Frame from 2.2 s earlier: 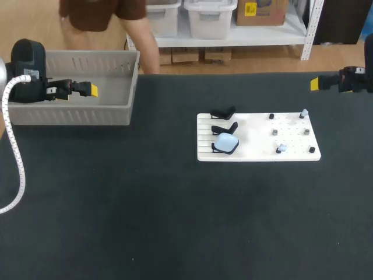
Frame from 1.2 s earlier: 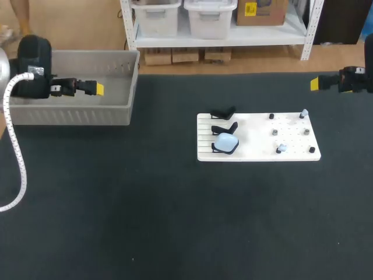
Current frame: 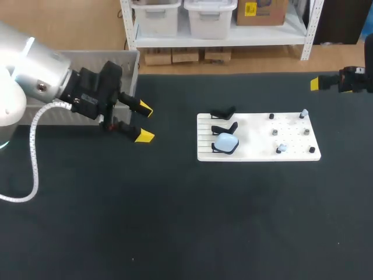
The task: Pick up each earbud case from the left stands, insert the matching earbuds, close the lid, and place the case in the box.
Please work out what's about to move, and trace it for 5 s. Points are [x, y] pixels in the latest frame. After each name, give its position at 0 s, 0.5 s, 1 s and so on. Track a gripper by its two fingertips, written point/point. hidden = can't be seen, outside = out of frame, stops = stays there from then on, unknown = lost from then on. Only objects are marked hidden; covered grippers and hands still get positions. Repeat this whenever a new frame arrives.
robot's left gripper: [150, 113]/[151, 137] [151, 113]/[151, 136] [166, 113]/[163, 140] [187, 119]/[183, 145] [205, 126]/[201, 151] [211, 126]/[208, 151] [217, 128]/[215, 152] [220, 133]/[219, 150] [223, 138]/[222, 149] [225, 139]/[224, 150] [226, 141]/[225, 150]

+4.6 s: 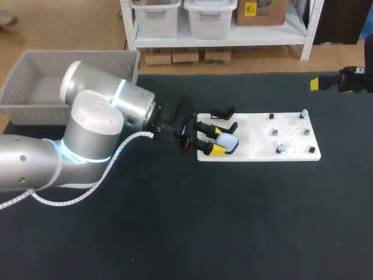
light blue earbud case: [226, 142] [226, 142] [221, 133] [216, 125] [215, 125] stops
robot's left gripper: [225, 139]/[224, 150] [226, 142]/[225, 149] [225, 134]/[223, 141] [216, 126]/[215, 134] stops
robot's right gripper: [313, 87]/[339, 89] [313, 87]/[339, 89] [313, 87]/[339, 89] [313, 87]/[339, 89] [313, 87]/[339, 89] [311, 85]/[337, 86] [274, 105]/[299, 101] [257, 133]/[281, 125] [226, 140]/[253, 131] [212, 139]/[237, 131] [209, 134]/[235, 128]

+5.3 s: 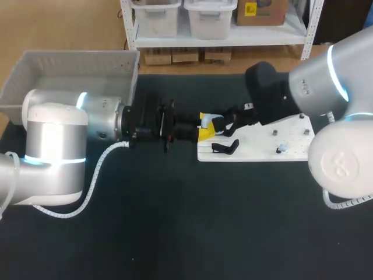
robot's right gripper: [210, 130]/[236, 125] [213, 123]/[238, 119] [237, 99]/[263, 91] [264, 91]/[293, 76] [281, 100]/[313, 83] [285, 104]/[317, 89] [288, 105]/[320, 90] [292, 113]/[324, 99] [299, 117]/[318, 107] [301, 117]/[314, 110] [301, 117]/[312, 111]

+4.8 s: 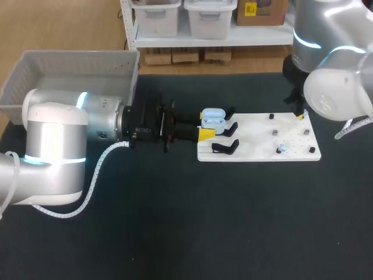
light blue earbud: [304, 113] [305, 113] [306, 112] [314, 104] [323, 97] [321, 94] [307, 89] [294, 102] [291, 105] [281, 92] [268, 87]
robot's right gripper: [301, 118]/[313, 111] [302, 117]/[311, 113] [303, 117]/[308, 114] [311, 106]/[317, 103] [321, 101]/[328, 99] [318, 97]/[326, 96] [302, 92]/[310, 91] [288, 107]/[296, 108] [287, 107]/[295, 108] [279, 90]/[288, 91] [255, 93]/[264, 95]

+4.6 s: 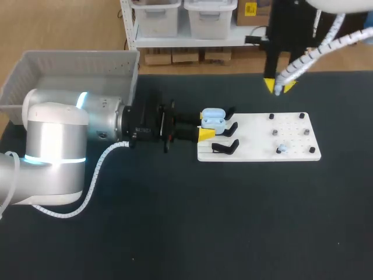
light blue earbud: [279, 89] [266, 86] [253, 84] [240, 84] [228, 92] [216, 102] [212, 109] [211, 114] [212, 116] stops
robot's right gripper: [274, 91]/[283, 92] [253, 94]/[261, 95] [251, 93]/[260, 94] [239, 84]/[248, 86] [226, 93]/[234, 96] [213, 105]/[220, 108] [209, 113]/[216, 115] [209, 115]/[216, 118] [212, 118]/[219, 120] stops

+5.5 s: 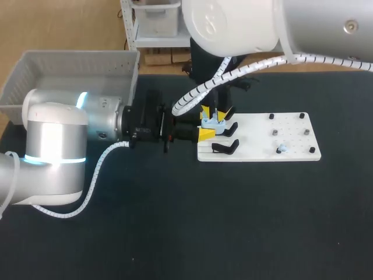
robot's right gripper: [214, 119]/[221, 121] [216, 119]/[222, 121] [213, 121]/[221, 124] [206, 111]/[232, 120] [210, 125]/[236, 135] [210, 130]/[237, 139] [216, 128]/[239, 137] [215, 128]/[243, 139] [216, 125]/[244, 136] [228, 110]/[272, 119] [253, 116]/[299, 122]

